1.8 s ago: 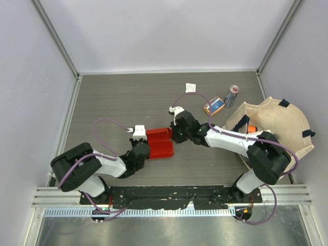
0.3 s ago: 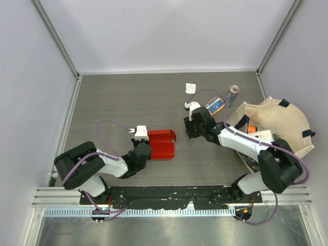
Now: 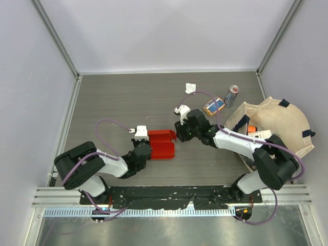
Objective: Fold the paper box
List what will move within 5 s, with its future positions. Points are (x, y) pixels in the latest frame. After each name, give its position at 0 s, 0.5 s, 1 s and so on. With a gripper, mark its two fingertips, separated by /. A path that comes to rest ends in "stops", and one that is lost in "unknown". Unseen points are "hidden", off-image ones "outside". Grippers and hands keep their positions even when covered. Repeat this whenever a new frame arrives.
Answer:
robot's right gripper: (177, 136)/(182, 132) (169, 141)/(174, 136) (173, 136)/(180, 131) (186, 136)/(192, 133) (176, 141)/(180, 137) (170, 141)/(174, 137) (169, 138)/(172, 135) (167, 135)/(169, 134) (167, 131)/(168, 131) (167, 135)/(170, 134) (168, 137)/(173, 134)

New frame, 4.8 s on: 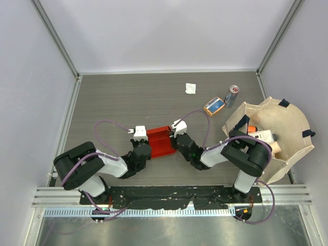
red paper box: (160, 142) (159, 141) (158, 141) (156, 143) (158, 143) (158, 144) (155, 144) (153, 141) (153, 136) (153, 135) (152, 134)
robot's left gripper: (144, 135)/(145, 135) (145, 135)/(145, 135) (144, 136)/(144, 136) (142, 135)/(143, 135) (143, 136)/(143, 136) (143, 136)/(144, 136) (134, 137)/(150, 136) (131, 140)/(145, 139) (136, 158)/(146, 148) (148, 155)/(151, 141) (148, 143)/(148, 143)
robot's right gripper: (170, 136)/(174, 133) (166, 133)/(170, 131) (166, 128)/(167, 128) (166, 130)/(167, 129) (171, 137)/(180, 133) (171, 144)/(180, 144) (168, 148)/(170, 149) (169, 145)/(169, 145) (168, 140)/(168, 140) (168, 141)/(168, 141) (171, 137)/(173, 138)

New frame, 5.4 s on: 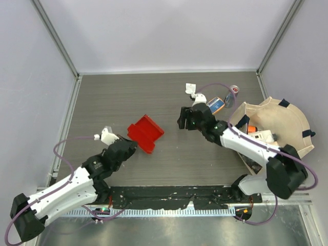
red paper box: (146, 133) (149, 135) (152, 147) (154, 150) (156, 150) (156, 149) (155, 150) (156, 149) (156, 153) stops
small white packet: (191, 88) hidden (191, 88) hidden hidden (189, 114) (169, 145) (158, 155) (157, 160) stops
robot's left gripper: (136, 142)/(136, 142) (136, 140)/(136, 140) (142, 144)/(142, 144) (145, 145)/(145, 145) (146, 146)/(146, 146) (146, 145)/(146, 145) (146, 144)/(146, 144) (148, 142)/(148, 142) (148, 145)/(149, 145) (150, 145)/(151, 145) (145, 134)/(155, 139)
robot's right gripper: (179, 121)/(190, 120) (183, 95)/(195, 95) (185, 92)/(197, 91) (185, 88)/(192, 88) (190, 92)/(191, 92) (190, 115)/(190, 115) (170, 149)/(171, 149) (158, 151)/(162, 148) (172, 136)/(179, 133) (165, 146)/(170, 143) (167, 147)/(170, 146)

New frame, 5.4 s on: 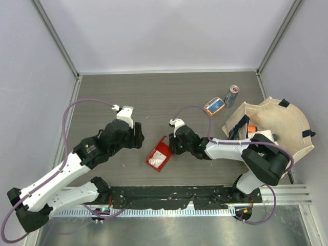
red paper box: (159, 154) (163, 141) (163, 140) (163, 140) (163, 140) (165, 140) (165, 139) (163, 136) (163, 131) (164, 136) (163, 140)
small white packet: (157, 159) (160, 145) (161, 145) (161, 145) (161, 145) (162, 144) (162, 144) (161, 141) (161, 135) (161, 139) (160, 142)
robot's left gripper: (132, 135)/(144, 137) (129, 140)/(141, 138) (137, 139)/(149, 139) (136, 135)/(151, 138) (141, 132)/(155, 137) (149, 133)/(155, 136) (153, 133)/(154, 133) (149, 128)/(150, 128) (151, 125)/(152, 125) (152, 129)/(153, 129) (152, 133)/(152, 133)
robot's right gripper: (170, 148)/(172, 147) (175, 143)/(180, 142) (181, 134)/(187, 132) (176, 135)/(185, 129) (176, 136)/(182, 130) (174, 132)/(179, 127) (176, 129)/(177, 128) (174, 128)/(174, 128) (176, 122)/(176, 122) (177, 128)/(177, 128) (177, 133)/(177, 133)

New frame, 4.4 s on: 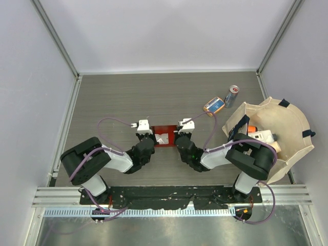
red paper box: (165, 136) (163, 140) (162, 141) (161, 140) (161, 141) (159, 143) (157, 143) (155, 143) (155, 143) (154, 142) (155, 146)
small white packet: (161, 139) (160, 142) (159, 141) (159, 141) (158, 142) (156, 143) (155, 144) (152, 143) (153, 143) (153, 145) (155, 149)
robot's left gripper: (152, 128)/(153, 128) (152, 132)/(152, 132) (150, 136)/(150, 136) (149, 137)/(149, 137) (149, 137)/(149, 137) (149, 137)/(149, 137) (148, 137)/(148, 137) (144, 138)/(144, 138) (143, 138)/(143, 138) (144, 141)/(150, 141) (143, 148)/(158, 149)
robot's right gripper: (177, 128)/(177, 128) (177, 132)/(177, 132) (176, 137)/(180, 137) (185, 140)/(196, 139) (173, 130)/(178, 132) (170, 134)/(173, 137) (169, 134)/(171, 138) (166, 131)/(167, 136) (164, 133)/(166, 137) (164, 138)/(167, 139) (163, 138)/(166, 139)

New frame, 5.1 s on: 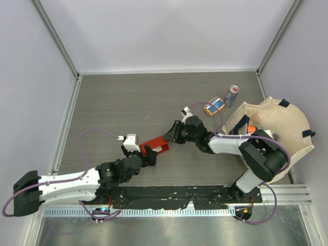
red paper box: (155, 147) (154, 147) (156, 148) (158, 148) (158, 147) (159, 145) (158, 144) (158, 141) (159, 139) (158, 140) (157, 145)
robot's left gripper: (141, 151)/(156, 151) (134, 155)/(148, 152) (134, 156)/(146, 150) (141, 155)/(150, 152) (145, 151)/(149, 149) (146, 149)/(149, 148) (140, 150)/(150, 146) (140, 149)/(151, 144) (148, 148)/(154, 144) (150, 143)/(152, 141) (149, 146)/(150, 142)
robot's right gripper: (163, 138)/(166, 139) (163, 139)/(166, 139) (165, 141)/(168, 141) (169, 144)/(174, 143) (171, 144)/(174, 143) (168, 143)/(173, 143) (170, 141)/(172, 141) (171, 139)/(172, 139) (171, 139)/(172, 139) (173, 139)/(176, 139) (163, 145)/(172, 136)

